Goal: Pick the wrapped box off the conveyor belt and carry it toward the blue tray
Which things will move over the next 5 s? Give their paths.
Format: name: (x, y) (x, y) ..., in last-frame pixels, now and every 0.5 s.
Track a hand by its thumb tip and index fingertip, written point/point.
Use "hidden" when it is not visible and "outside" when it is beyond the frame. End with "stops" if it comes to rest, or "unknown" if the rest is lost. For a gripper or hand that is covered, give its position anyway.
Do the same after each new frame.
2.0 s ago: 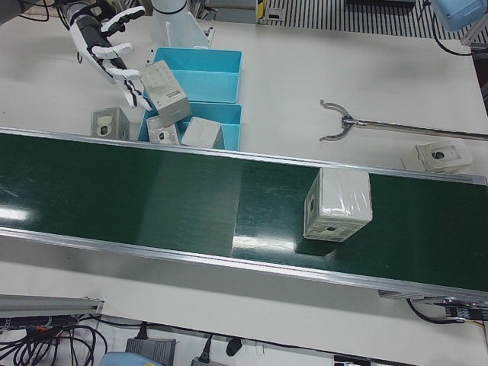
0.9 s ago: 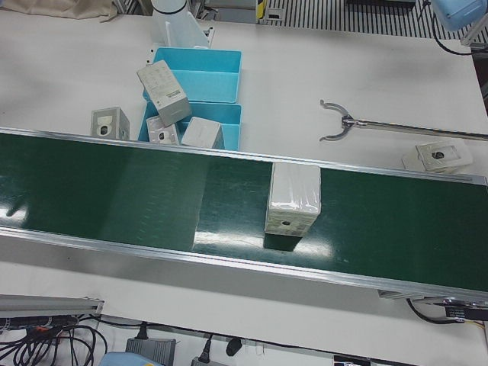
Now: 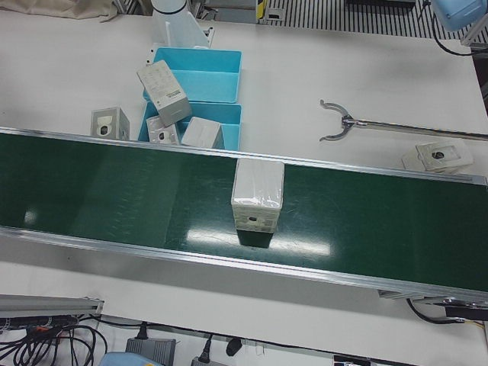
plastic-wrapped white box: (258, 195) (236, 193) (216, 191) (197, 189) (179, 186) (161, 184) (143, 182) (125, 180) (107, 178) (89, 176) (72, 174)
plastic-wrapped white box: (438, 159) (438, 159) (438, 159) (438, 159) (438, 159) (448, 160) (473, 163) hidden hidden hidden hidden

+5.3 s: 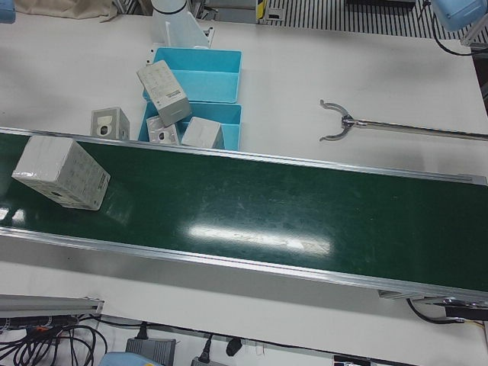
plastic-wrapped white box: (62, 173) (46, 171) (32, 169) (18, 167) (7, 166) (10, 148) (15, 126) (37, 101) (84, 70) (132, 40) (166, 26)
plastic-wrapped white box: hidden hidden hidden hidden hidden hidden hidden (469, 231) (455, 228) (442, 226) (426, 223)

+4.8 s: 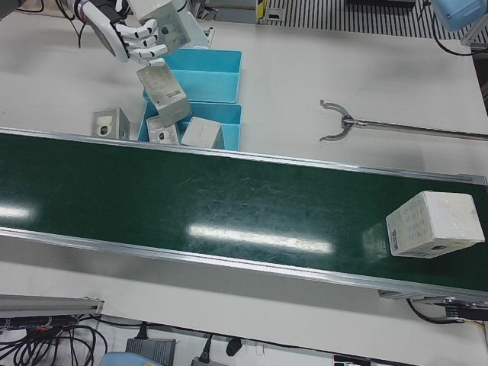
plastic-wrapped white box: (160, 21) (174, 34) (188, 47) (197, 58) (199, 67) (201, 75) (197, 73) (342, 118) (460, 156) (477, 170) hidden
plastic-wrapped white box: (434, 224) (415, 222) (395, 219) (375, 217) (355, 215) (334, 213) (315, 210) (296, 208) (276, 205) (255, 204) (236, 201)
small white box: (203, 137) (203, 137) (203, 137) (203, 137) (203, 137) (203, 137) (203, 137) (203, 137) (203, 137) (203, 137) (234, 103)
metal reacher tool with green handle: (412, 129) (411, 129) (411, 129) (402, 125) (381, 112) (360, 100) (328, 99) (389, 78) (427, 71) (371, 127) (376, 108)
left five-fingered robot hand: (158, 4)/(156, 23) (175, 10)/(169, 23) (192, 16)/(183, 22) (184, 22)/(170, 32) (137, 27)/(115, 55) (91, 33)/(61, 79) outside outside outside outside outside
human hand on the right: outside outside outside outside outside (457, 114)/(446, 124) (419, 117)/(409, 127) outside outside outside outside

